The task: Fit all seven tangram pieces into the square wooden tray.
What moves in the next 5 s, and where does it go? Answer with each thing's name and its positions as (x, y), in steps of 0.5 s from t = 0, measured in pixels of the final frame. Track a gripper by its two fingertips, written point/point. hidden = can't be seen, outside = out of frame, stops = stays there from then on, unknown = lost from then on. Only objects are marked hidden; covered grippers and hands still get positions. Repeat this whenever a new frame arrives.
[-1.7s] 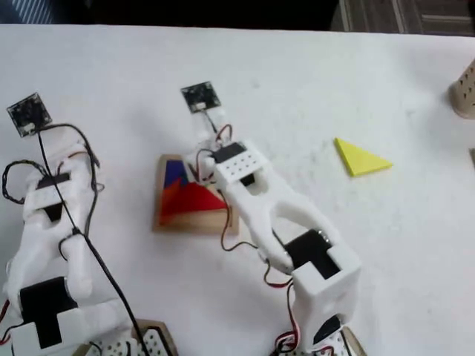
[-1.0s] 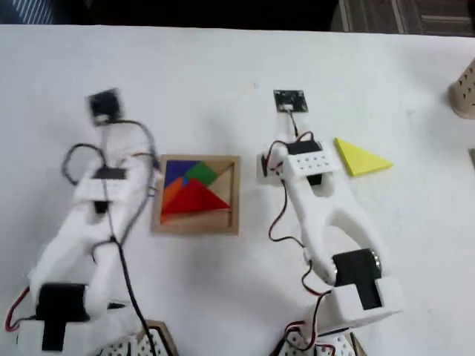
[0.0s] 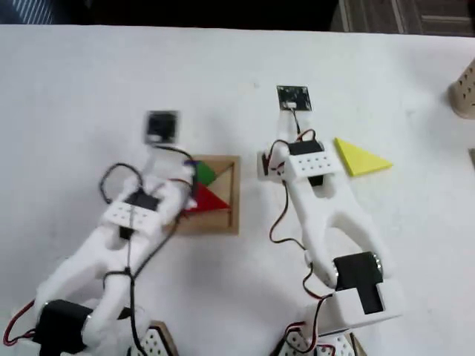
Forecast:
red triangle piece: (195, 200) (196, 204) (196, 207) (196, 209) (196, 209) (195, 211) stops
left gripper: (179, 187)/(188, 189) (181, 191)/(190, 194) (184, 196)/(192, 199) (183, 194)/(192, 196) (191, 202)/(200, 205) (191, 203)/(200, 207) (188, 202)/(197, 206) (201, 199)/(210, 202) (193, 194)/(202, 197) (169, 189)/(178, 191) (145, 184)/(154, 185)
right gripper: (270, 174)/(295, 168) (270, 174)/(295, 168) (270, 174)/(295, 168) (270, 174)/(295, 168) (270, 174)/(295, 168) (270, 174)/(295, 168) (270, 174)/(295, 168) (283, 168)/(309, 165) (289, 166)/(315, 164) (287, 168)/(314, 165) (286, 169)/(312, 166)

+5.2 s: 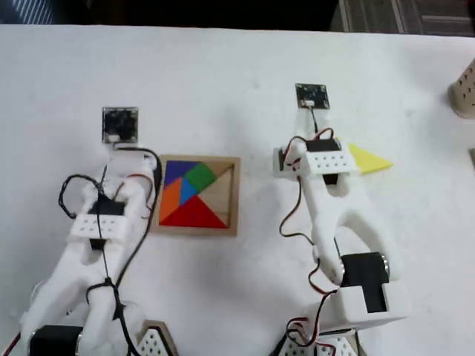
yellow triangle piece: (360, 159) (360, 159) (360, 159) (360, 159) (360, 159) (360, 161) (358, 174) (355, 188) (352, 190) stops
left gripper: (136, 182)/(145, 182) (125, 172)/(134, 172) (119, 166)/(128, 165) stops
right gripper: (285, 170)/(312, 167) (285, 173)/(311, 170) (285, 175)/(311, 171) (296, 169)/(321, 166) (320, 153)/(346, 153) (344, 144)/(369, 146) (362, 159)/(386, 165) (373, 192)/(394, 198) (368, 202)/(392, 206) (358, 205)/(385, 208) (340, 198)/(370, 199)

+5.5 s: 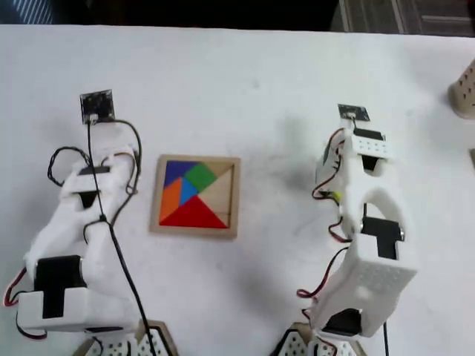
right gripper: (321, 191)/(355, 191) (322, 188)/(360, 189) (323, 186)/(364, 187) (325, 185)/(366, 186) (327, 187)/(365, 187) (325, 193)/(362, 187) (324, 200)/(360, 188) (325, 201)/(360, 189) (327, 200)/(362, 190) (329, 198)/(363, 190) (332, 189)/(366, 184)

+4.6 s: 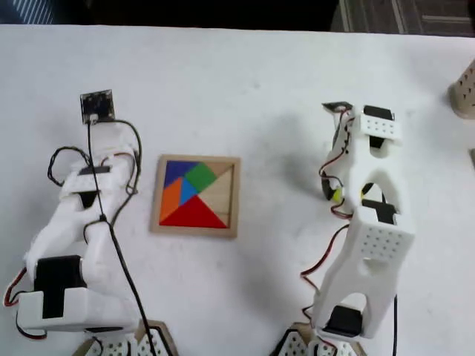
yellow triangle piece: (353, 194) (358, 189) (316, 181) (261, 181) (217, 190) (216, 192) (214, 194) (214, 195) (215, 196) (216, 195) (218, 193)
left gripper: (117, 165)/(125, 164) (117, 165)/(125, 164) (110, 164)/(119, 163) (101, 163)/(110, 161) (95, 163)/(104, 161) (97, 163)/(106, 162) (99, 164)/(108, 163) (132, 179)/(141, 179) (179, 201)/(188, 204) (193, 202)/(202, 206) (185, 190)/(194, 192)
right gripper: (330, 197)/(364, 191) (333, 187)/(366, 182) (291, 183)/(323, 173) (237, 184)/(268, 171) (199, 190)/(228, 176) (215, 187)/(245, 174) (232, 184)/(262, 172) (253, 183)/(284, 173) (265, 176)/(296, 168) (272, 173)/(303, 165) (274, 172)/(306, 165)

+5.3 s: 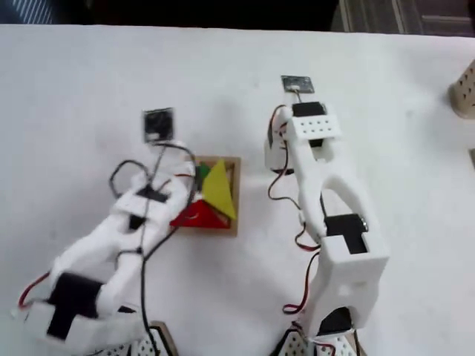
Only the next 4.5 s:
left gripper: (180, 182)/(189, 184) (204, 179)/(213, 181) (214, 187)/(223, 190) (213, 194)/(222, 198) (195, 193)/(204, 197) (178, 192)/(187, 195) (141, 207)/(150, 208) (120, 231)/(129, 230) (118, 244)/(127, 243) (120, 247)/(129, 245)
right gripper: (276, 172)/(307, 165) (290, 163)/(321, 159) (291, 164)/(323, 159) (291, 164)/(322, 160) (291, 166)/(322, 161) (291, 167)/(322, 163) (293, 177)/(322, 175) (307, 229)/(332, 224) (306, 258)/(329, 251) (293, 261)/(315, 252)

